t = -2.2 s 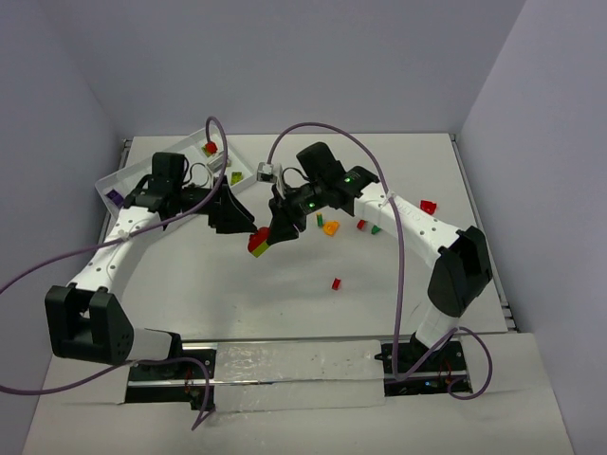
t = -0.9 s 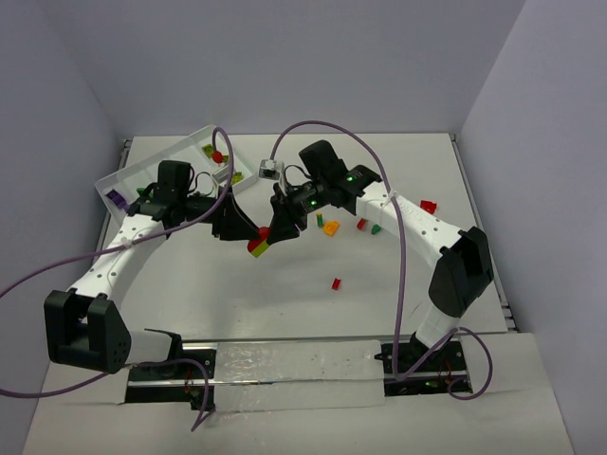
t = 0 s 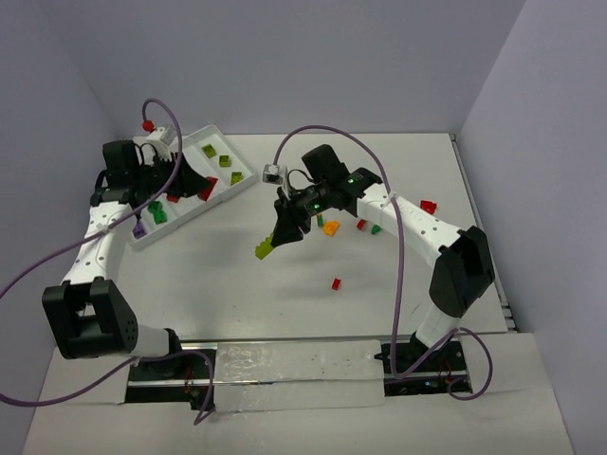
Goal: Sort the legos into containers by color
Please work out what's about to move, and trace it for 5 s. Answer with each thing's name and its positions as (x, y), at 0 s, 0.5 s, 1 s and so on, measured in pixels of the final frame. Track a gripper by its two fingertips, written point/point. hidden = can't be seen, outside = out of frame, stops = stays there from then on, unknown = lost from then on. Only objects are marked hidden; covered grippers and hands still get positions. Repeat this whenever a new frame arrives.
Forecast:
red rectangular lego brick: (206, 188) (179, 181) (163, 174) (162, 170) hidden hidden hidden hidden (166, 174) hidden hidden
long lime green lego brick: (267, 246) (268, 243) (270, 241) (271, 240) (268, 237) (265, 234) (262, 231) (261, 230) (260, 227) (246, 196) (211, 126)
robot's left gripper: (203, 181)/(210, 182) (153, 164)/(162, 159) (151, 163)/(160, 158) (154, 164)/(163, 160) (151, 165)/(170, 156) (224, 177)/(233, 182) (253, 213)/(255, 221) (256, 226)/(258, 233) (262, 229)/(263, 233) (239, 200)/(246, 201) (204, 140)/(213, 135)
robot's right gripper: (272, 243)/(274, 235) (274, 241)/(276, 233) (276, 237)/(279, 230) (277, 236)/(279, 229) (275, 229)/(278, 222) (269, 225)/(271, 218) (268, 227)/(269, 220) (268, 227)/(269, 220) (268, 227)/(269, 221) (292, 198)/(305, 184) (346, 158)/(372, 154)

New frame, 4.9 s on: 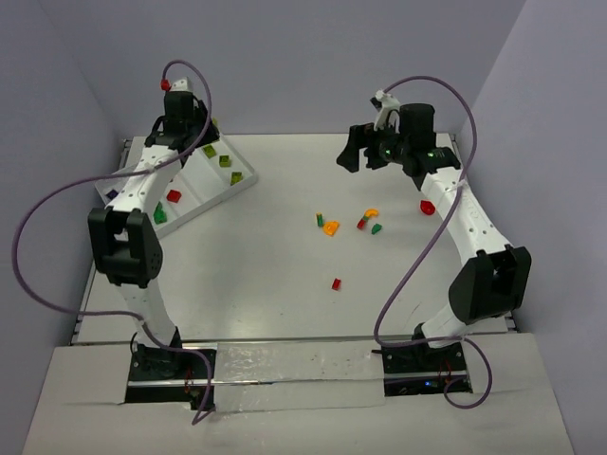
long lime green lego brick: (211, 126) hidden (219, 150) stops
red rounded lego piece: (428, 207) (428, 207) (428, 207) (428, 207) (428, 207) (428, 207) (428, 207) (428, 207) (428, 207) (429, 207) (396, 199)
robot's left gripper: (207, 135)/(216, 131) (204, 147)/(212, 142) (215, 149)/(222, 144) (208, 146)/(222, 137) (205, 132)/(226, 124) (208, 161)/(232, 160) (217, 171)/(239, 171) (218, 167)/(239, 167) (218, 167)/(240, 167) (219, 168)/(240, 168) (214, 169)/(235, 167)
robot's right gripper: (338, 160)/(363, 153) (353, 161)/(377, 161) (352, 162)/(375, 162) (351, 162)/(375, 162) (362, 170)/(387, 165) (413, 201)/(438, 195) (416, 210)/(442, 200) (416, 211)/(442, 206) (417, 206)/(440, 206) (420, 207)/(438, 209) (415, 207)/(430, 210)

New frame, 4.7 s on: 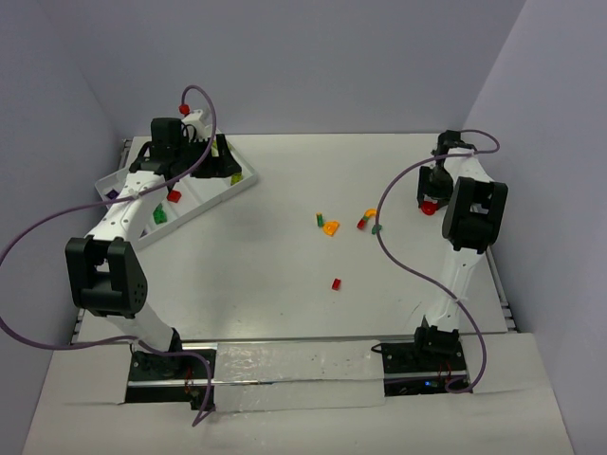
red rounded lego piece: (429, 208) (374, 193) (319, 178) (285, 173) (281, 179) (280, 182) (268, 181) (222, 178) (177, 189) (175, 195) (181, 204)
robot's left gripper: (219, 169)/(240, 168) (211, 176)/(231, 174) (232, 182)/(248, 181) (260, 181)/(277, 180) (266, 177)/(283, 176) (275, 176)/(278, 176) (277, 180)/(278, 180) (227, 178)/(228, 178) (174, 188)/(175, 188) (177, 195)/(178, 195) (175, 199)/(183, 200)
robot's right gripper: (421, 207)/(436, 209) (408, 196)/(422, 200) (310, 159)/(322, 163) (274, 168)/(283, 178) (273, 172)/(282, 183) (272, 173)/(280, 185) (269, 170)/(283, 191) (297, 160)/(311, 180) (313, 164)/(332, 177) (317, 169)/(337, 179) (318, 168)/(339, 177)

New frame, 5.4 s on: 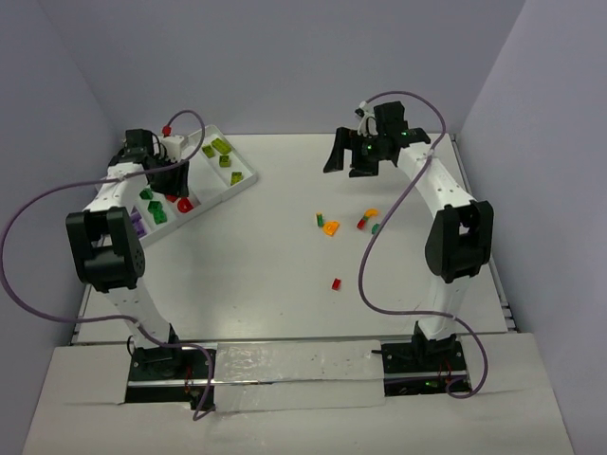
small orange lego plate: (319, 215) (319, 215) hidden hidden hidden (312, 217) (282, 202) (268, 215) (267, 219) (268, 223) (269, 225)
small dark green lego brick: (320, 221) (320, 221) (320, 221) (320, 221) (320, 221) (318, 221) (289, 207) (277, 219) (275, 222) (276, 225) (278, 226)
robot's left gripper: (176, 191)/(188, 194) (214, 168)/(227, 174) (214, 183)/(226, 186) (212, 180)/(225, 183) (212, 180)/(225, 183) (221, 186)/(235, 190) (248, 205)/(254, 210) (259, 211)/(260, 219) (264, 214)/(265, 221) (266, 216)/(266, 219) (266, 220)/(266, 222)
robot's right gripper: (326, 171)/(349, 175) (349, 201)/(366, 198) (314, 223)/(329, 217) (314, 220)/(327, 216) (318, 220)/(322, 219) (315, 222)/(318, 221) (286, 203)/(288, 201) (274, 217)/(275, 215) (273, 220)/(273, 218) stops

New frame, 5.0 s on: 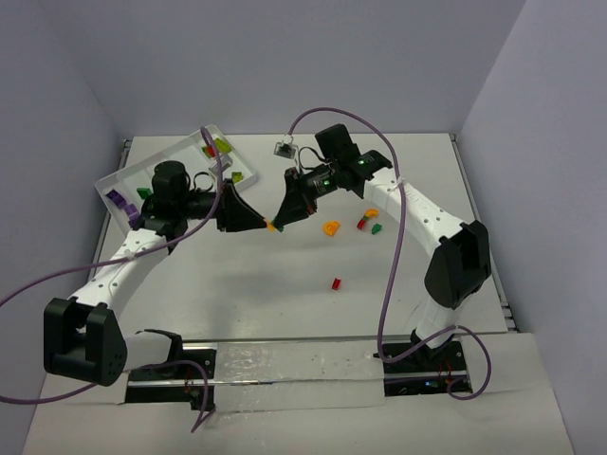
small orange lego plate: (269, 226) (247, 236) (233, 231) (221, 228) (218, 223) (216, 216) (211, 209) (206, 190) (203, 173) stops
small dark green lego brick: (278, 227) (291, 198) (291, 197) (291, 198) (293, 201) (293, 201) (294, 203) (294, 205) (293, 206) (292, 205) (287, 201)
robot's left gripper: (265, 221)/(266, 223) (244, 232)/(245, 233) (228, 226)/(229, 227) (216, 223)/(217, 224) (213, 219)/(214, 220) (210, 211)/(212, 212) (205, 206)/(208, 206) (194, 187)/(197, 187) (197, 165)/(201, 165) (190, 165)/(201, 165) (208, 161)/(219, 160)
robot's right gripper: (275, 223)/(275, 221) (288, 197)/(289, 195) (288, 195)/(289, 193) (287, 197)/(289, 195) (289, 200)/(291, 197) (289, 201)/(292, 199) (289, 202)/(292, 200) (289, 205)/(292, 203) (289, 203)/(291, 201) (288, 204)/(291, 202) (283, 197)/(285, 196)

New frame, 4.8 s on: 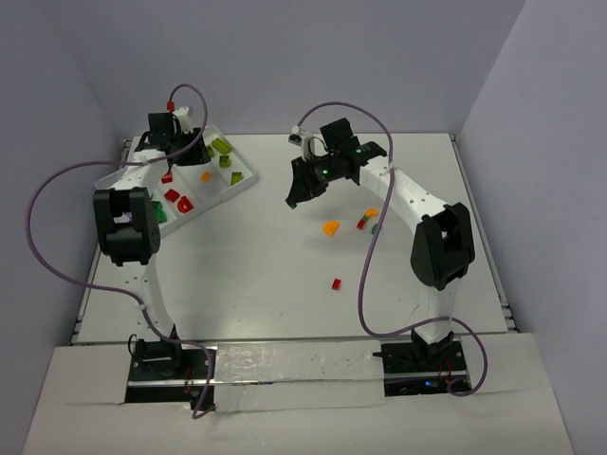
small dark green lego brick: (291, 204) (282, 198) (279, 197) (278, 199) (277, 199) (274, 200) (245, 202) (167, 205) (140, 181) (136, 178) (139, 184)
robot's left gripper: (198, 159)/(210, 158) (235, 171)/(247, 174) (265, 199)/(279, 203) (266, 192)/(281, 196) (269, 196)/(280, 199) (276, 198)/(276, 198) (245, 201)/(245, 201) (162, 209)/(162, 209) (135, 183)/(135, 183) (133, 180)/(134, 179) (126, 176)/(137, 173)
robot's right gripper: (287, 202)/(290, 201) (280, 196)/(283, 198) (276, 190)/(278, 194) (276, 195)/(278, 199) (275, 194)/(277, 198) (276, 195)/(278, 198) (273, 183)/(286, 206) (285, 175)/(305, 182) (299, 187)/(321, 185) (308, 185)/(329, 185) (309, 188)/(330, 187)

